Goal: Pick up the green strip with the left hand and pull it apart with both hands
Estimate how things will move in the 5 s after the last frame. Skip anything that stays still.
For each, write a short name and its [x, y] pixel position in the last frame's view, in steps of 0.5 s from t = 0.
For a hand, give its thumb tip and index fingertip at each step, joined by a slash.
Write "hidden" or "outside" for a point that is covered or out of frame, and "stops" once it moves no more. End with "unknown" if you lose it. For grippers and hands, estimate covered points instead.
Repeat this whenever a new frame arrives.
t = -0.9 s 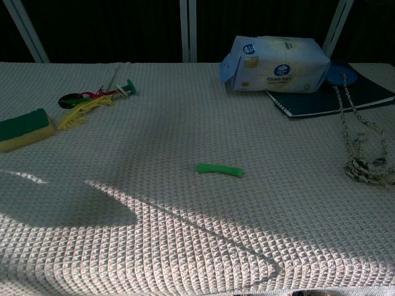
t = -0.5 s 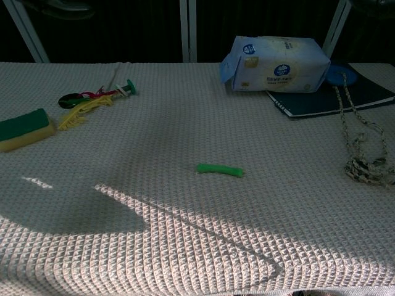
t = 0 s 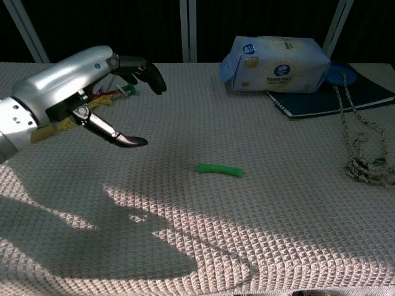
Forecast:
green clay strip: [220, 170] [220, 170] [220, 170] [220, 170] [220, 170] [219, 169] [219, 164] [208, 124] [192, 66] [185, 48] [181, 50]
left robot hand: [147, 142]/[165, 90] [194, 171]/[209, 133] [208, 175]/[216, 153] [208, 176]/[213, 160] [209, 175]/[212, 162] [210, 173]/[212, 164] [210, 163]/[210, 157] [201, 121]/[200, 115] [185, 65]/[184, 56] [179, 46]/[178, 37] [176, 46]/[175, 37]
right robot hand: outside outside outside outside outside outside outside outside [335, 115]/[352, 55] [250, 109]/[261, 53] [206, 97]/[212, 56]

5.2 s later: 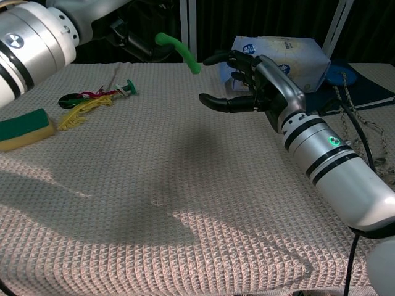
green clay strip: [179, 49] [177, 50] [179, 53] [178, 54] [177, 56] [178, 58] [181, 59] [187, 57] [189, 51] [209, 45] [238, 45]
left robot hand: [174, 46]/[173, 37] [173, 47]/[172, 38] [174, 49]/[173, 40] [174, 52]/[172, 43] [175, 55]/[174, 46] [175, 56]/[174, 47] [174, 57]/[172, 48] [174, 57]/[172, 48] [174, 55]/[172, 46] [163, 48]/[161, 39] [149, 46]/[147, 37]
right robot hand: [199, 96]/[203, 63] [186, 93]/[192, 67] [185, 84]/[191, 66] [190, 78]/[192, 69] [190, 77]/[193, 71] [192, 76]/[196, 72] [199, 73]/[204, 69] [210, 64]/[216, 60] [213, 54]/[219, 49] [231, 38]/[236, 34] [249, 27]/[254, 23]

